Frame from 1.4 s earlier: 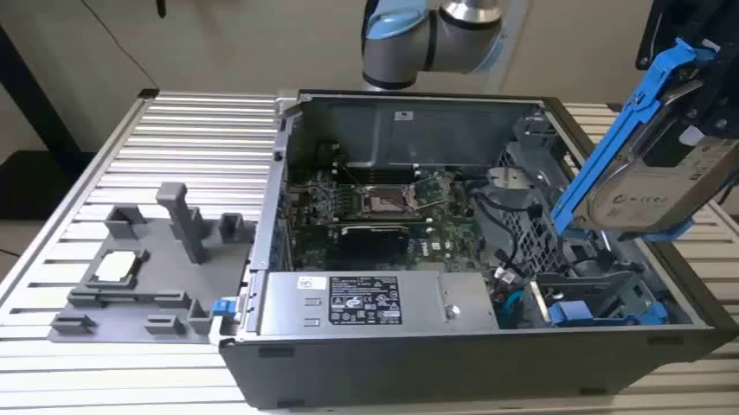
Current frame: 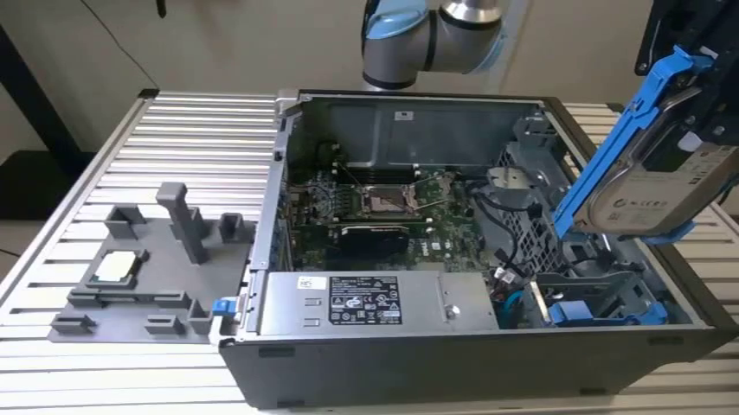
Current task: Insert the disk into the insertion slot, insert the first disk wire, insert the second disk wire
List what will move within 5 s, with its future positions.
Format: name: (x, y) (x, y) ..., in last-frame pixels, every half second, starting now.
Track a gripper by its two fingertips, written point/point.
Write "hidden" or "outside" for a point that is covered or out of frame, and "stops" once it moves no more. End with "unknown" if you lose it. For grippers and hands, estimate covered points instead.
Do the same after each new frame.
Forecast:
hard disk in blue caddy: (663, 157) (660, 163) (658, 170) (655, 177) (653, 183) (649, 191) (644, 197) (640, 203) (636, 210) (631, 217) (627, 222)
gripper: (637, 148)/(655, 168) (637, 154)/(655, 175) (636, 161)/(654, 182) (635, 168)/(653, 189) (632, 174)/(649, 195) (628, 180)/(645, 201) (625, 185)/(642, 206) (622, 190)/(639, 211) (619, 196)/(635, 217) (615, 202)/(631, 223) (612, 207)/(628, 228)

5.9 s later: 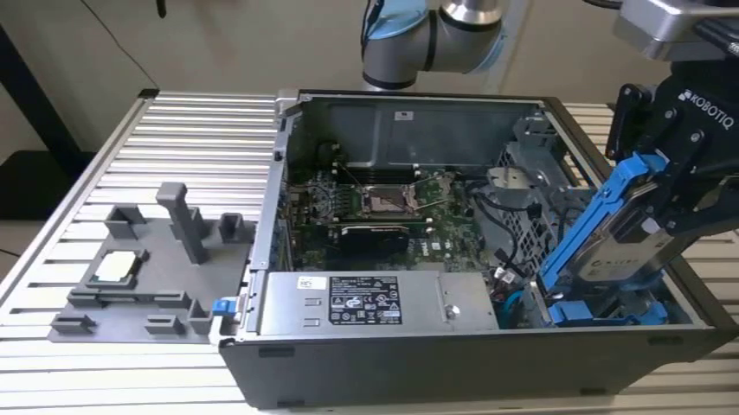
hard disk in blue caddy: (620, 233) (617, 237) (613, 243) (610, 249) (607, 255) (604, 260) (602, 265) (599, 270) (596, 275) (592, 282) (588, 289)
gripper: (612, 216)/(627, 237) (609, 222)/(624, 243) (608, 227)/(623, 247) (606, 232)/(621, 253) (603, 237)/(618, 259) (600, 240)/(613, 261) (595, 245)/(608, 266) (591, 251)/(603, 272) (588, 254)/(600, 275) (588, 254)/(600, 275) (584, 247)/(604, 280)

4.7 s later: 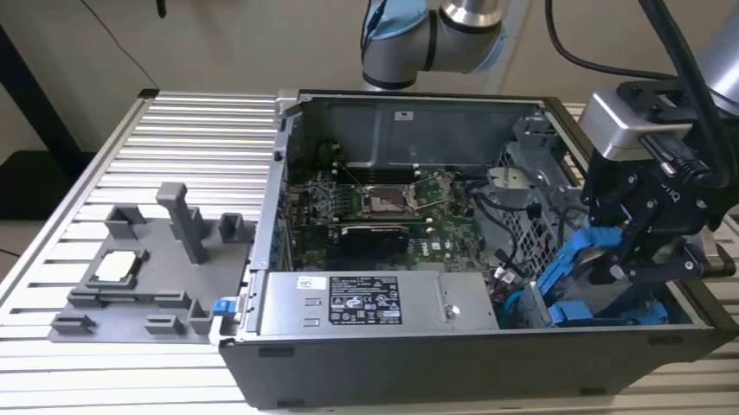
hard disk in blue caddy: (590, 285) (587, 292) (584, 300) (581, 308) (578, 314) stops
gripper: (587, 253)/(600, 275) (583, 244)/(607, 283) (584, 243)/(607, 282) (587, 239)/(611, 278) (589, 230)/(611, 269) (590, 218)/(611, 256) (591, 214)/(613, 253) (596, 214)/(620, 253) (606, 216)/(630, 254) (616, 216)/(641, 254) (626, 216)/(652, 255)

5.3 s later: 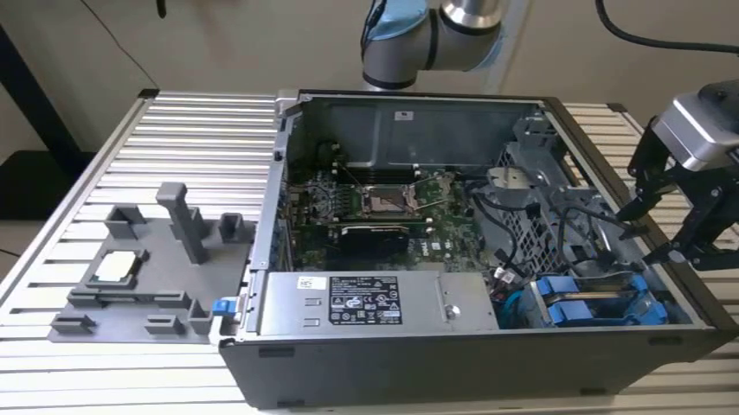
gripper: (629, 216)/(655, 255) (629, 216)/(655, 255) (631, 222)/(651, 250) (637, 232)/(643, 241) (637, 232)/(643, 240) (637, 232)/(643, 240) (637, 232)/(642, 241) (625, 233)/(630, 242) (625, 235)/(630, 244) (628, 243)/(634, 252) (629, 246)/(634, 255)

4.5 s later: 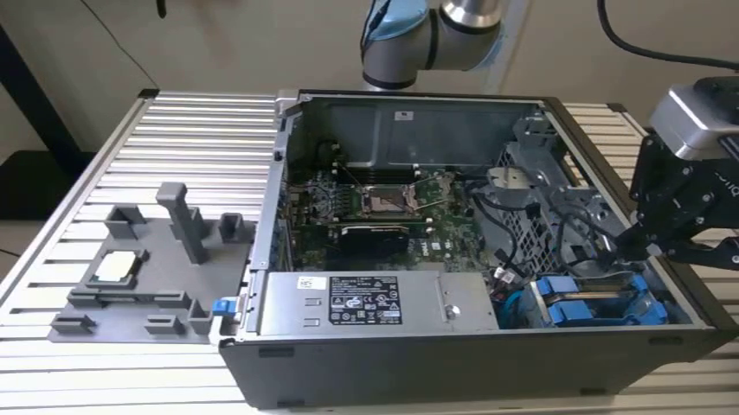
gripper: (628, 243)/(634, 252) (629, 246)/(634, 255) (630, 247)/(635, 255) (628, 251)/(634, 259) (624, 256)/(629, 264) (622, 259)/(627, 267) (621, 261)/(626, 269) (619, 263)/(624, 271) stops

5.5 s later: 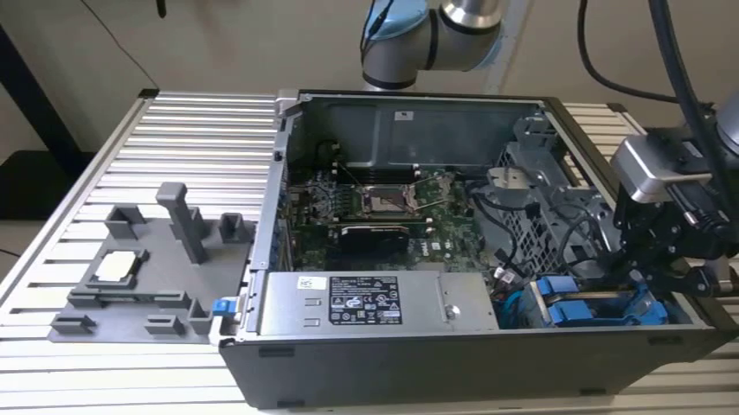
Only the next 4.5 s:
gripper: (617, 268)/(622, 276) (617, 269)/(621, 277) (615, 271)/(620, 279) (615, 271)/(619, 279) (614, 271)/(619, 280) (615, 265)/(624, 280) (625, 254)/(634, 269) (638, 239)/(647, 255) (647, 229)/(657, 244) (647, 228)/(657, 244)

